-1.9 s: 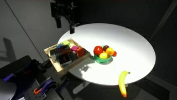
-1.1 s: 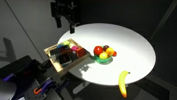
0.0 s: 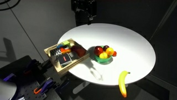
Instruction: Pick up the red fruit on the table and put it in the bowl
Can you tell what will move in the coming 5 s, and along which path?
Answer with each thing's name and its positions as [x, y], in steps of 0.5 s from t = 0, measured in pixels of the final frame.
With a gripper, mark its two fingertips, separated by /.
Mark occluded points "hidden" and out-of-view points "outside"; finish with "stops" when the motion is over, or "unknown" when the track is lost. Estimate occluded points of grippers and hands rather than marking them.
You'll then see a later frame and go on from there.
gripper: [89, 25]/[78, 21] [101, 23]/[92, 20] [111, 28]/[103, 24] [118, 37]/[110, 32] [120, 43]/[111, 38] [121, 45]/[113, 40] [121, 45]/[113, 40] [120, 48]/[112, 43] [120, 52]/[112, 46] stops

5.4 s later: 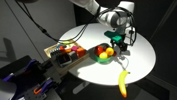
small red strawberry: [114, 54] [116, 53] [117, 52] [118, 49] [119, 45] [116, 45] [112, 45] [107, 48] [103, 48] stops
gripper: [120, 54]/[113, 49] [119, 56]/[113, 52] [119, 54]/[115, 52] [121, 49]/[117, 47] [122, 46]/[117, 44] [120, 46]/[115, 43] [116, 46]/[111, 44] [110, 49]/[105, 47] [106, 50]/[101, 48] stops

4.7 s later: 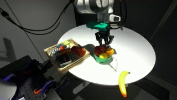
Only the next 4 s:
gripper: [106, 49]/[101, 47] [106, 50]/[101, 48] [107, 51]/[100, 48] [110, 50]/[100, 46] [110, 48]/[100, 44] [107, 46]/[97, 41] [102, 43]/[90, 39] [98, 38]/[85, 34] [94, 32]/[82, 28]

